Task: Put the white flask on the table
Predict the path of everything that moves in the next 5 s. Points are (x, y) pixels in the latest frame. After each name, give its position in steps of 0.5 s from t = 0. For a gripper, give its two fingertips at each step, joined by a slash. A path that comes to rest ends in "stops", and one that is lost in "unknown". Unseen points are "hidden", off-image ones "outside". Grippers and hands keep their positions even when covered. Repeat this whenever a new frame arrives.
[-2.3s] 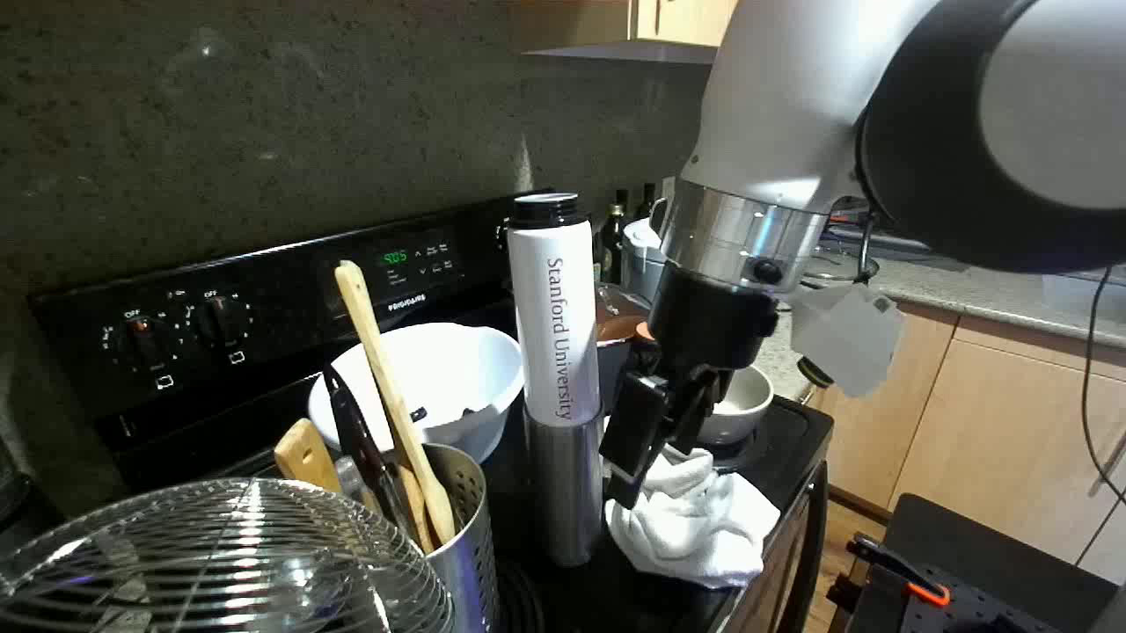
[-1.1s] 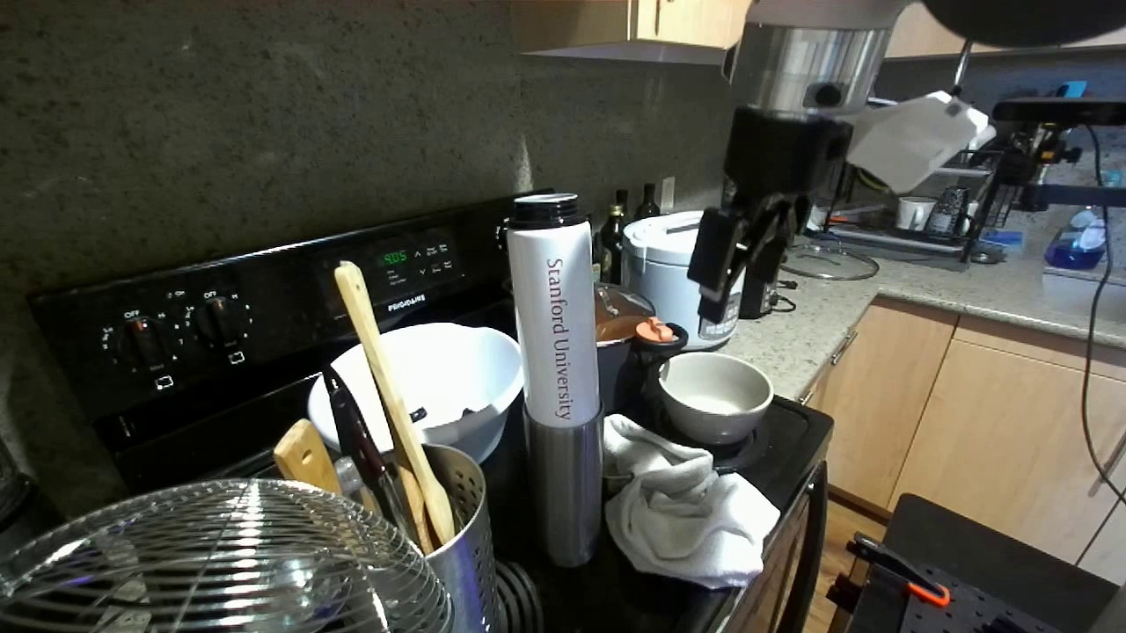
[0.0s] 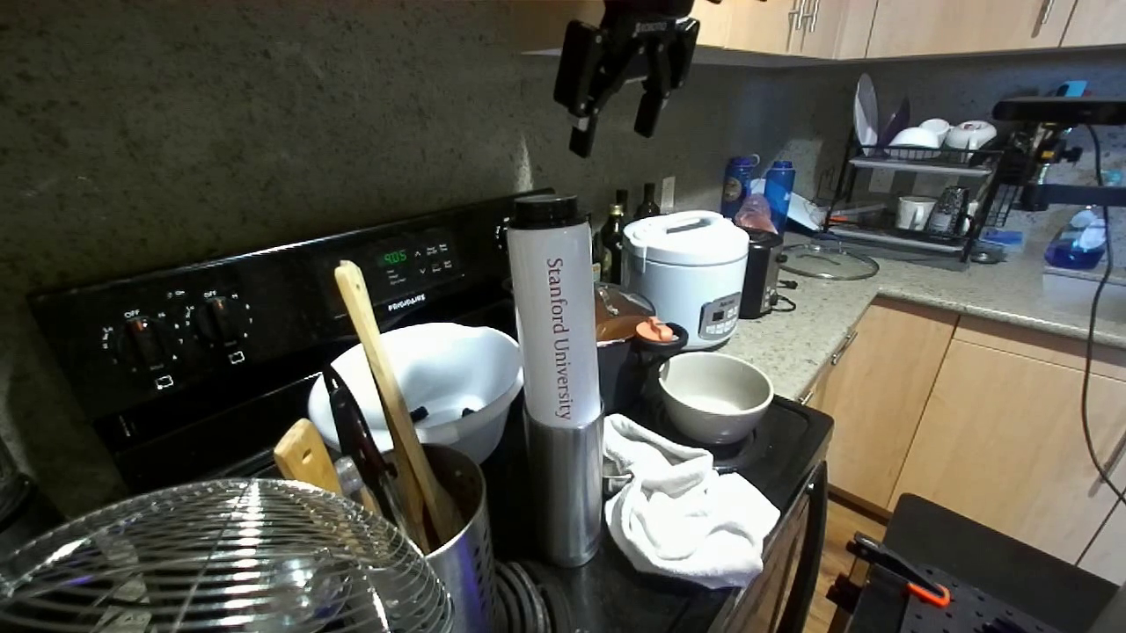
white Stanford flask: (554, 313) (554, 313) (554, 313) (554, 313) (554, 313) (554, 313) (554, 313) (558, 313) (562, 313) (550, 306) (531, 263)
gripper: (639, 132)/(581, 150) (585, 159)/(527, 179) (575, 151)/(516, 170) (588, 156)/(528, 177) (595, 165)/(535, 185) (602, 172)/(543, 193) (606, 187)/(547, 209) (611, 213)/(561, 235) (592, 236)/(575, 244) (577, 237)/(569, 240) (554, 188)/(546, 190)

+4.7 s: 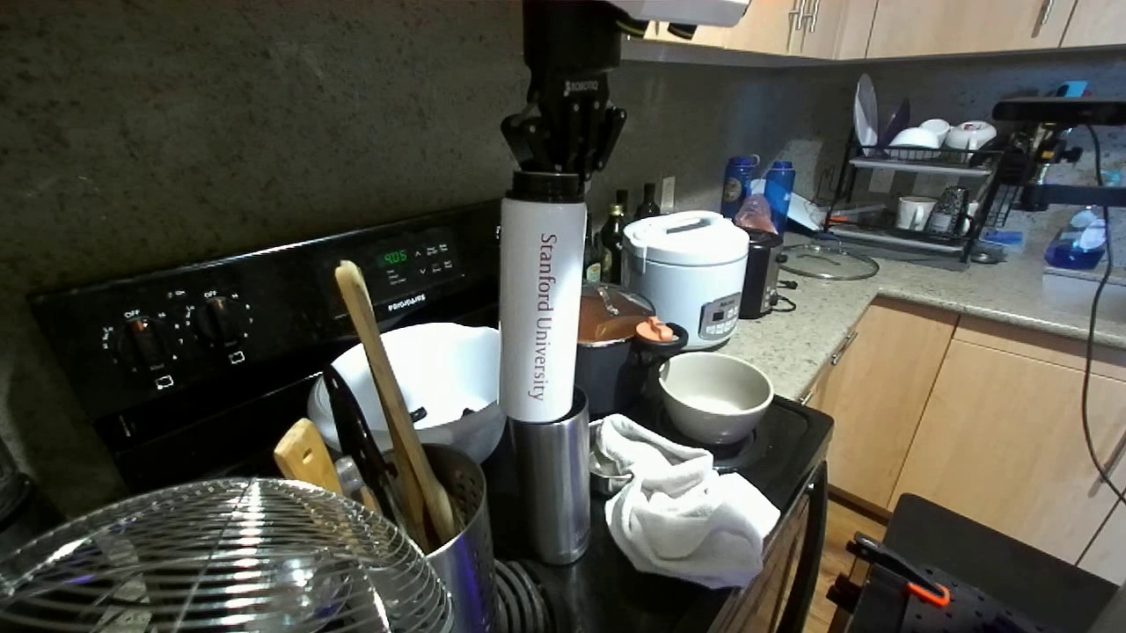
white Stanford flask: (542, 299) (522, 231) (531, 213) (521, 255) (547, 278) (568, 311) (570, 348) (556, 370) (555, 377) (554, 385) (568, 393)
gripper: (567, 220)/(559, 223) (549, 157)/(540, 159) (554, 139)/(547, 143) (544, 187)/(537, 191) (571, 214)/(563, 219) (590, 246)/(583, 251) (592, 282)/(585, 287) (586, 311)/(578, 316) (585, 316)/(578, 321) (584, 321)/(577, 325) (598, 333)/(591, 337)

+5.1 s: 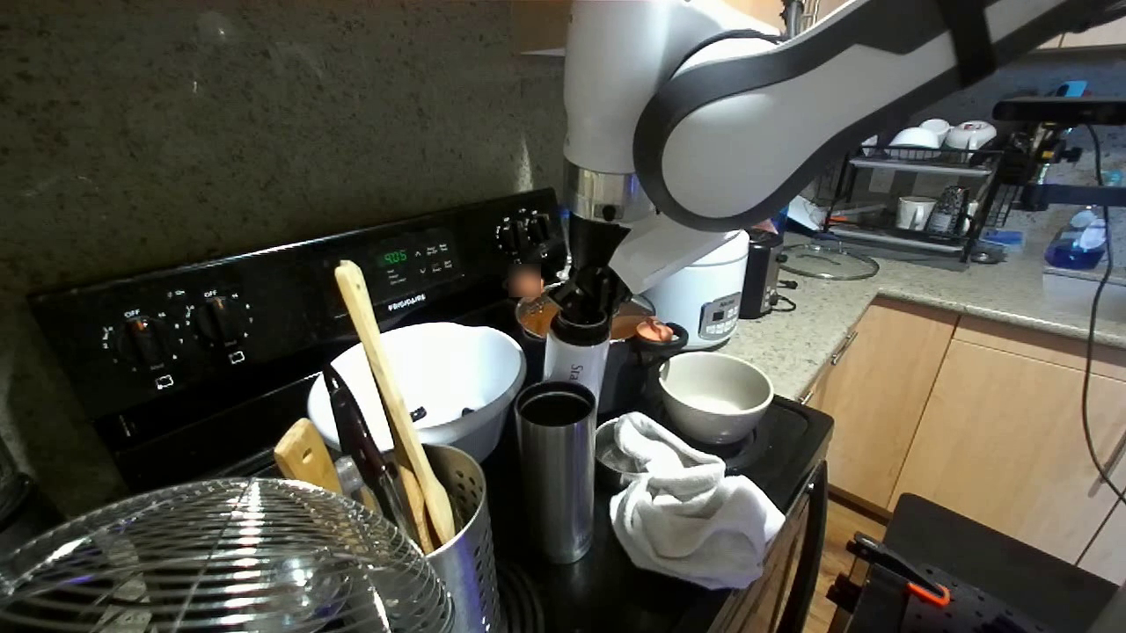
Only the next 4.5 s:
white Stanford flask: (570, 394) (575, 382) (572, 393) (569, 405) (572, 409) stops
gripper: (600, 332)/(593, 336) (603, 317)/(596, 322) (593, 335)/(586, 340) (594, 342)/(588, 347) (596, 347)/(590, 351) (602, 346)/(586, 359) (615, 327)/(570, 361) (606, 292)/(554, 330) (590, 233)/(534, 267) (610, 208)/(557, 238)

